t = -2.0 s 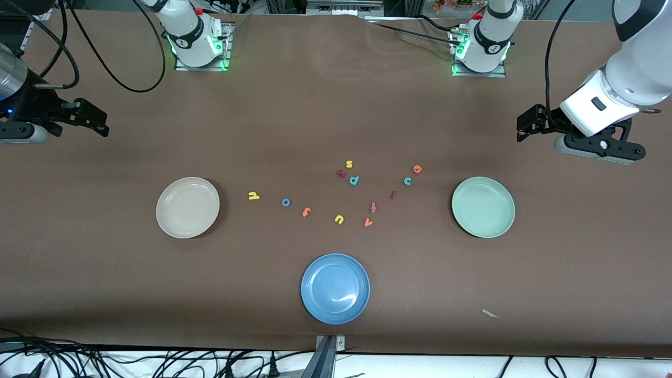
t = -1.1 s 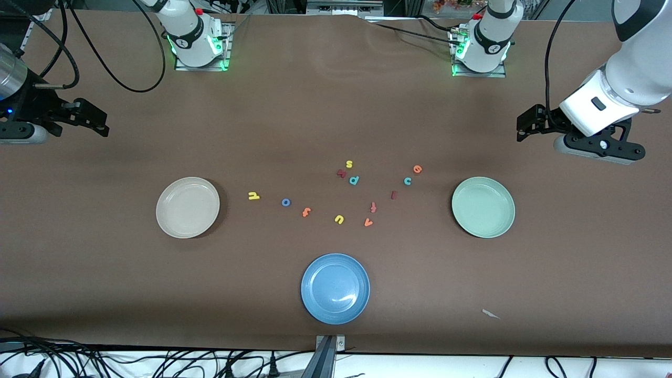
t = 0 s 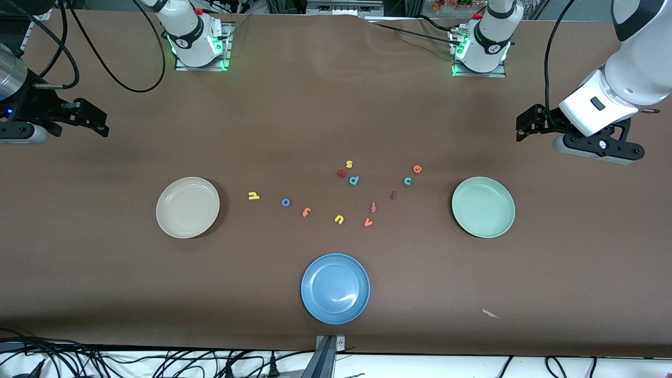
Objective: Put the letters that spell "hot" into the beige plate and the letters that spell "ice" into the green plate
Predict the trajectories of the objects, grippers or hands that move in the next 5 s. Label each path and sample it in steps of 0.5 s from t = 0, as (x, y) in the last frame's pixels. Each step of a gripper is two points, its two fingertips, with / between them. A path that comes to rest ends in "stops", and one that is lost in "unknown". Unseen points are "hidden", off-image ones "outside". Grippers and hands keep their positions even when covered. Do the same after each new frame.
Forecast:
robot's left gripper: (519, 137)/(560, 145) (509, 134)/(549, 144) (506, 143)/(547, 153) (495, 172)/(533, 181) (477, 183)/(513, 193) (435, 192)/(467, 204) (404, 196)/(434, 206) (387, 192)/(415, 200) (386, 190)/(408, 197) (388, 192)/(401, 196) (395, 198)/(397, 199)
robot's right gripper: (63, 133)/(105, 133) (63, 133)/(105, 133) (63, 133)/(105, 133) (63, 133)/(105, 133) (63, 133)/(106, 134) (65, 135)/(107, 136) (89, 148)/(128, 147) (150, 165)/(185, 169) (202, 173)/(233, 179) (242, 181)/(270, 190) (271, 185)/(296, 197)

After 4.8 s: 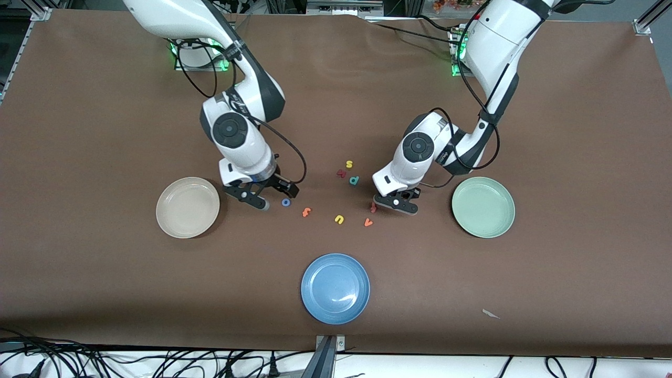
robot's left gripper: (392, 195)/(395, 196) (416, 203)/(419, 204) (470, 217)/(474, 217) (462, 214)/(477, 217) (423, 195)/(451, 205) (405, 178)/(430, 188) (393, 174)/(414, 183) (400, 178)/(416, 184) (405, 181)/(411, 183) (421, 196)/(428, 198) (459, 208)/(466, 210)
robot's right gripper: (264, 184)/(289, 196) (268, 191)/(293, 202) (266, 196)/(291, 207) (270, 195)/(293, 205) (274, 198)/(291, 204) (277, 200)/(290, 205) (279, 202)/(289, 205) (281, 202)/(288, 205) (277, 206)/(285, 209) (240, 204)/(249, 205) (198, 200)/(206, 199)

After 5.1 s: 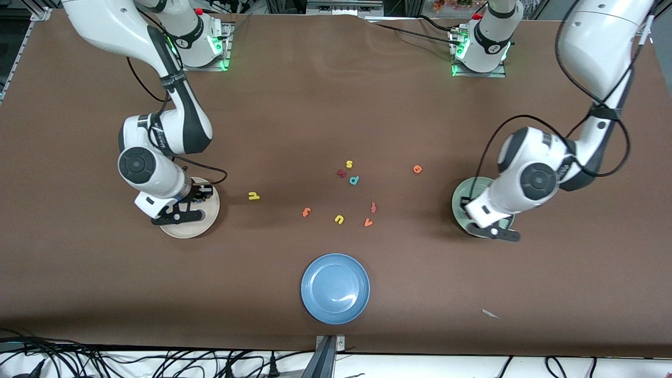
robot's left gripper: (468, 210)/(476, 212) (481, 208)/(488, 209) (476, 202)/(483, 203) (475, 201)/(482, 203) (470, 201)/(486, 204) (452, 198)/(480, 205) (427, 181)/(455, 186) (417, 172)/(444, 178) (413, 171)/(440, 177) (412, 169)/(439, 175) (408, 168)/(432, 174)
robot's right gripper: (194, 200)/(202, 199) (186, 200)/(201, 198) (207, 199)/(235, 202) (252, 200)/(277, 210) (271, 206)/(296, 216) (285, 206)/(310, 216) (292, 207)/(314, 215) (298, 211)/(308, 215) (300, 211)/(308, 214) (303, 211)/(308, 213) (273, 213)/(278, 214)

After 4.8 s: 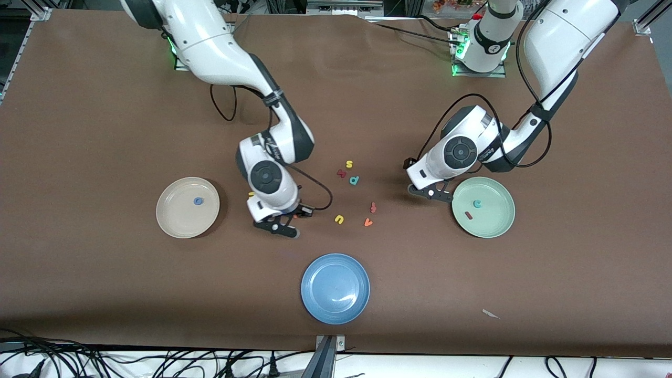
robot's left gripper: (411, 169)/(437, 175) (407, 164)/(430, 170) (414, 167)/(423, 169) (419, 170)/(428, 171) (462, 187)/(472, 189) (465, 186)/(478, 190) (473, 192)/(502, 199) (509, 185)/(546, 191) (540, 173)/(581, 176) (535, 146)/(579, 149) (522, 125)/(564, 130)
robot's right gripper: (293, 213)/(298, 214) (236, 210)/(242, 210) (193, 203)/(199, 202) (187, 198)/(194, 197) (188, 197)/(214, 199) (229, 193)/(252, 207) (238, 197)/(258, 215) (239, 194)/(258, 214) (243, 189)/(258, 211) stops

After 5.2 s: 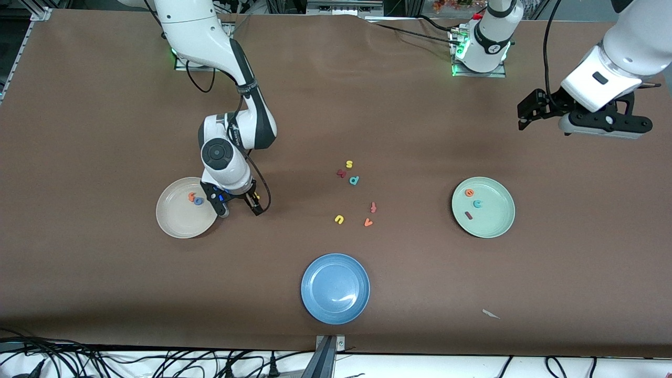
yellow letter h: (253, 195) (253, 195) hidden hidden hidden hidden hidden hidden (190, 187) (176, 195) hidden
robot's left gripper: (522, 127)/(563, 132) (533, 131)/(575, 135) stops
robot's right gripper: (245, 188)/(257, 210) (243, 189)/(254, 209) (245, 188)/(257, 207) (247, 190)/(256, 205) (249, 192)/(256, 204) (250, 194)/(255, 201) (251, 194)/(255, 200) (232, 194)/(238, 198) (179, 189)/(187, 190) (166, 194)/(187, 197) (184, 197)/(213, 201)

